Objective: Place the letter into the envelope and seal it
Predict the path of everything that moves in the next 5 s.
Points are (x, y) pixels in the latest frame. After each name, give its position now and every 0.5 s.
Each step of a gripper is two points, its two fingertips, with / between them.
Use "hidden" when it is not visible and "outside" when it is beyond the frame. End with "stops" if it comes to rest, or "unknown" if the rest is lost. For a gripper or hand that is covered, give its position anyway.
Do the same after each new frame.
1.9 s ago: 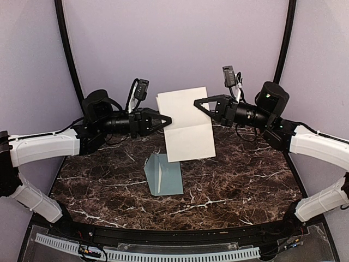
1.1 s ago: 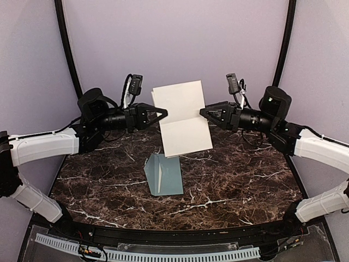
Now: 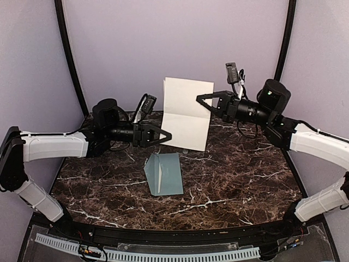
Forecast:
cream paper letter: (187, 115) (187, 118) (186, 122) (181, 134) (179, 145) (179, 155) (178, 164) stops
robot's left gripper: (172, 135)/(171, 137) (172, 131)/(170, 132) (172, 134)/(172, 134) (165, 141)/(165, 141) (164, 146)/(164, 146) (166, 151)/(166, 151) (167, 156)/(167, 156) (168, 156)/(168, 158) (159, 131)/(158, 140) (172, 143)/(172, 146) (172, 145)/(172, 145)
robot's right gripper: (197, 98)/(197, 98) (197, 98)/(197, 98) (196, 106)/(198, 102) (208, 101)/(214, 96) (197, 122)/(203, 115) (183, 148)/(186, 142) (175, 153)/(175, 151) (174, 155)/(174, 155) (175, 150)/(175, 150) stops

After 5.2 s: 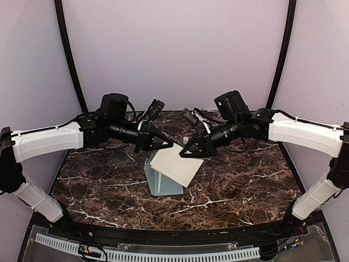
cream paper letter: (177, 164) (176, 164) (173, 161) (174, 162) (176, 165) (176, 166) (182, 127) (184, 109) (184, 110) (185, 110) (180, 121)
robot's left gripper: (172, 144)/(172, 144) (171, 145)/(171, 145) (168, 141)/(168, 141) (169, 142)/(169, 142) (172, 147)/(172, 147) (173, 147)/(173, 148) (166, 117)/(169, 128) (175, 116)/(174, 123) (175, 114)/(174, 116) (175, 114)/(175, 114) (170, 121)/(170, 121)
robot's right gripper: (181, 155)/(182, 153) (186, 157)/(186, 157) (191, 161)/(192, 160) (191, 160)/(193, 156) (185, 158)/(186, 156) (180, 157)/(181, 157) (191, 123)/(191, 123) (196, 105)/(196, 105) (196, 107)/(196, 106) (196, 107)/(196, 107) (197, 111)/(202, 105)

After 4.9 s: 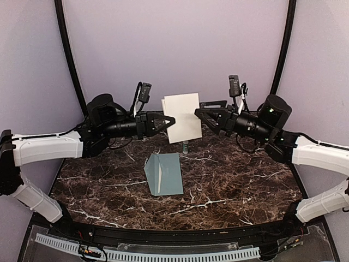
cream paper letter: (183, 118) (162, 148) (151, 163) (148, 168) (146, 170) (146, 172) (147, 174) (148, 175) (149, 175) stops
robot's left gripper: (174, 120)/(174, 120) (155, 148)/(155, 148) (145, 162)/(146, 162) (142, 167)/(143, 167) (140, 169)/(140, 169) (140, 172)/(140, 172) (140, 173)/(141, 173) (141, 175)/(141, 175) (142, 176)/(142, 176) (144, 176)/(144, 175) (145, 176)/(145, 175)
robot's right gripper: (196, 111)/(200, 105) (196, 132)/(206, 130) (190, 152)/(202, 151) (185, 165)/(198, 165) (179, 171)/(191, 172) (176, 173)/(188, 175) (174, 174)/(186, 175) (172, 174)/(182, 176) stops

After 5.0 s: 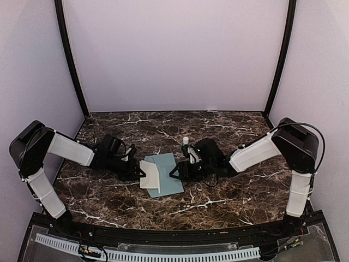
cream paper letter: (152, 175) (156, 176) (157, 176) (155, 176) (155, 176) (157, 176) (159, 176) stops
robot's left gripper: (145, 176)/(145, 175) (150, 177)/(150, 176) (152, 177)/(153, 176) (142, 173)/(150, 171) (140, 172)/(150, 170) (143, 173)/(153, 171) (145, 173)/(156, 171) (147, 173)/(157, 170) (151, 172)/(160, 170) stops

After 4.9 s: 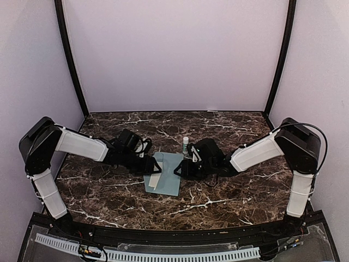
robot's left gripper: (151, 172)/(161, 171) (150, 170)/(159, 169) (149, 171)/(159, 170) (151, 172)/(160, 171) (152, 174)/(162, 173) (155, 174)/(164, 173) (157, 175)/(166, 173) (159, 175)/(168, 173) (153, 169)/(164, 168) (153, 172)/(165, 171) (156, 173)/(167, 171)

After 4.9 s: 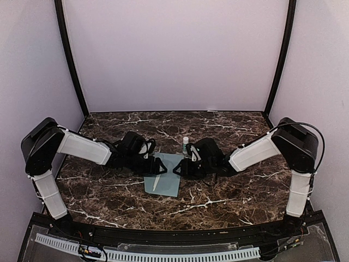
white and green glue stick: (185, 145) (185, 145) (185, 145) (185, 145) (185, 145) (185, 145) (185, 144) (185, 142) (185, 140) (178, 133) (171, 129)
robot's left gripper: (155, 173)/(167, 171) (158, 173)/(168, 171) (155, 170)/(166, 168) (123, 111)/(137, 109) (97, 112)/(114, 111) (95, 112)/(112, 111) (96, 112)/(112, 112) (96, 113)/(113, 113) (103, 116)/(117, 116) (143, 124)/(152, 132) (158, 133)/(166, 144)
robot's right gripper: (174, 171)/(182, 173) (174, 170)/(182, 173) (177, 169)/(187, 171) (192, 141)/(209, 142) (187, 133)/(205, 132) (180, 140)/(193, 138) (180, 142)/(189, 141) (182, 142)/(187, 142) (183, 138)/(188, 137) (177, 117)/(181, 116) (167, 125)/(169, 124)

